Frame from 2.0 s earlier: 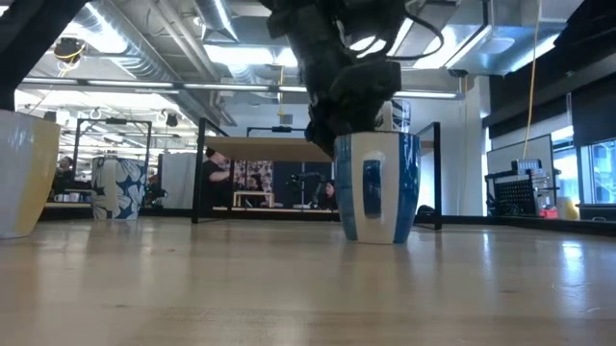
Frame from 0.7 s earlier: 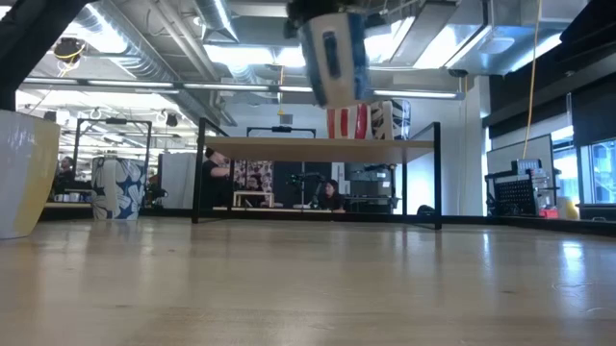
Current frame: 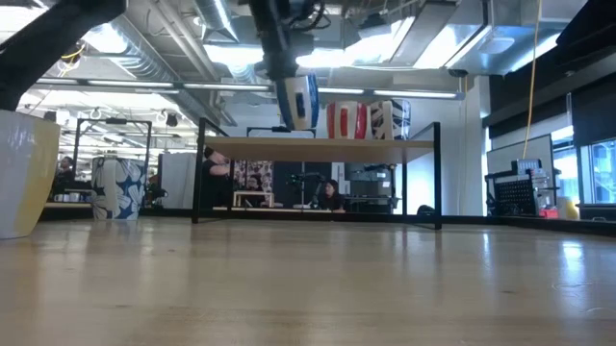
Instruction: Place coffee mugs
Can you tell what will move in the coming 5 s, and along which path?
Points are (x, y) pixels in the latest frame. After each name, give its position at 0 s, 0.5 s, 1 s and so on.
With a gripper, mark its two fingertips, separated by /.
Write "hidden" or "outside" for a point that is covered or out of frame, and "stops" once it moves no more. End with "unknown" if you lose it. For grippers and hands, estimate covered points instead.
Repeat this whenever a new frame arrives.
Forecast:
blue and white striped mug: (297, 102) (300, 113) (301, 118) (303, 121) (305, 122) stops
robot's left gripper: (292, 99)/(292, 99) (295, 117)/(295, 117) (296, 121)/(297, 121) (299, 120)/(301, 119) (301, 118)/(305, 117) (300, 118)/(305, 117) (301, 109)/(305, 108) (305, 65)/(309, 61) outside (181, 38)/(186, 34) (142, 109)/(152, 107)

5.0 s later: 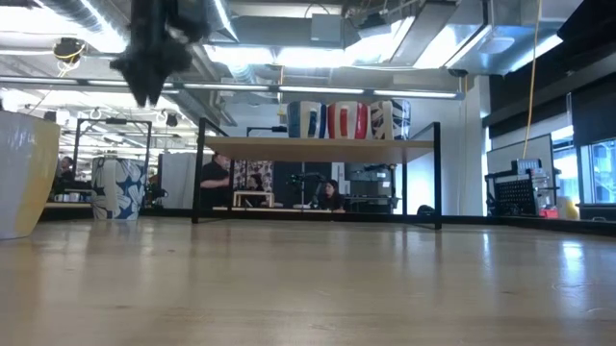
navy floral mug: (118, 189) (118, 189) (118, 189) (121, 189) (134, 190) (128, 165) (127, 146) (170, 125) (263, 108) (365, 145) (356, 168)
robot's left gripper: (142, 109)/(152, 107) (125, 155)/(130, 158) (127, 169)/(132, 172) (128, 170)/(130, 171) (130, 170)/(130, 170) (125, 138)/(125, 138) (128, 124)/(128, 124) (165, 108)/(165, 108) (252, 92)/(252, 92) (342, 120)/(342, 120) (331, 139)/(331, 139)
robot's right gripper: (558, 36)/(555, 55) (558, 34)/(555, 54) (557, 34)/(554, 54) (555, 33)/(553, 53) (554, 32)/(551, 52) (554, 33)/(551, 52) (554, 32)/(551, 52) (554, 33)/(551, 52) (563, 51)/(560, 68) (575, 71)/(573, 86) (578, 74)/(575, 88)

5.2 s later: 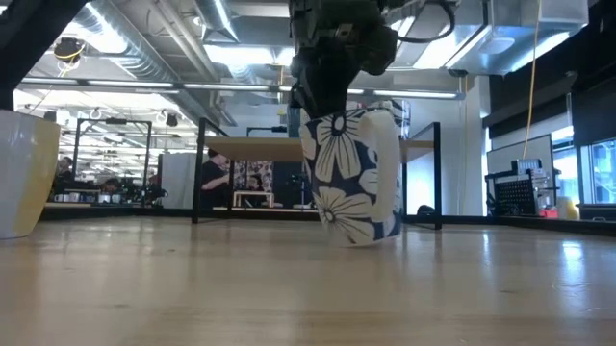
navy floral mug: (352, 177) (378, 181) (389, 183) (389, 183) (385, 168) (380, 143) (374, 118) (383, 85) (400, 62) (409, 90) (405, 104)
robot's left gripper: (334, 145)/(335, 144) (349, 144)/(353, 140) (351, 59)/(355, 46) (250, 8)/outside (185, 15)/outside (183, 12)/outside (183, 11)/outside (182, 8)/outside (182, 7)/outside (184, 10)/outside (187, 13)/(182, 0)
robot's right gripper: (578, 74)/(575, 88) (578, 73)/(575, 87) (562, 32)/(559, 65) (479, 43)/(485, 83) (422, 136)/(443, 156) (414, 161)/(421, 165) (405, 127)/(409, 129) (402, 46)/(407, 47) (414, 33)/(418, 34) (419, 70)/(424, 70) (414, 88)/(419, 88)

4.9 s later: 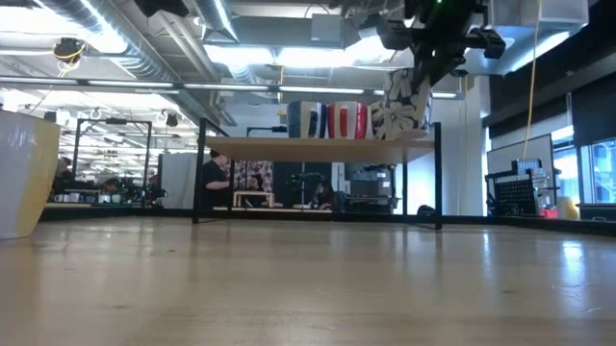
navy floral mug: (407, 101) (400, 108) stops
yellow and white striped mug: (12, 174) (12, 174) (12, 174) (12, 174) (12, 174) (12, 174) (12, 174) (12, 174) (12, 165) (51, 141) (119, 142)
robot's left gripper: (187, 13)/(182, 0) (187, 12)/(182, 0) (188, 12)/outside (188, 12)/outside (180, 10)/outside (124, 26)/(114, 8) (40, 88)/(30, 77) (12, 146)/outside (11, 170)/(5, 167) (64, 147)/(63, 146) (152, 151)/(151, 151)
robot's right gripper: (415, 86)/(420, 86) (411, 93)/(416, 93) (405, 96)/(412, 97) (403, 90)/(423, 90) (388, 40)/(408, 46) (351, 14)/(370, 30) (333, 36)/(354, 53) (333, 37)/(354, 53) (334, 37)/(354, 53) (324, 10)/(346, 32) (318, 28)/(347, 53)

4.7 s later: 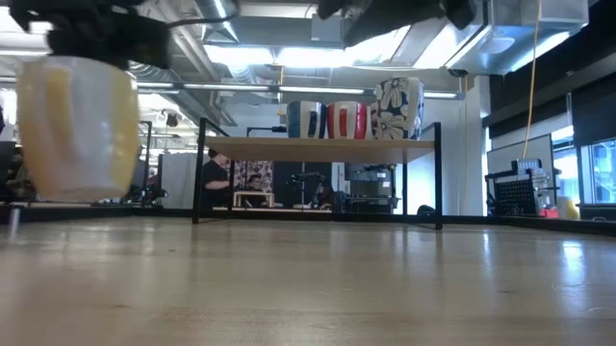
yellow and white striped mug: (78, 129) (147, 152) (193, 170) (201, 178) (201, 179) (201, 179) (201, 179) (201, 179) (218, 156) (310, 68) (322, 83)
robot's left gripper: (104, 142)/(103, 141) (180, 158)/(180, 158) (208, 179)/(208, 179) (213, 179)/(209, 175) (191, 68)/(186, 54) outside outside stops
robot's right gripper: (324, 16)/(349, 40) (327, 37)/(357, 64) (341, 59)/(373, 88) (344, 65)/(376, 93) (317, 41)/(350, 75) (195, 54)/(236, 85) (209, 121)/(250, 137) (209, 162)/(237, 169) (235, 141)/(242, 143) (320, 46)/(325, 48) (335, 67)/(339, 68)

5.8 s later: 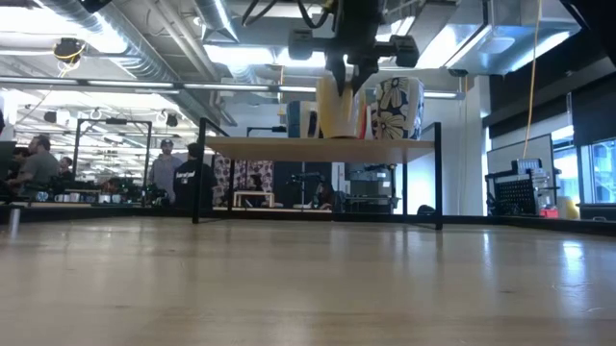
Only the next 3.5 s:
robot's right gripper: (343, 92)/(347, 93) (345, 97)/(349, 97) (342, 98)/(352, 98) (337, 99)/(358, 99) (341, 85)/(363, 86) (303, 3)/(327, 12) outside outside

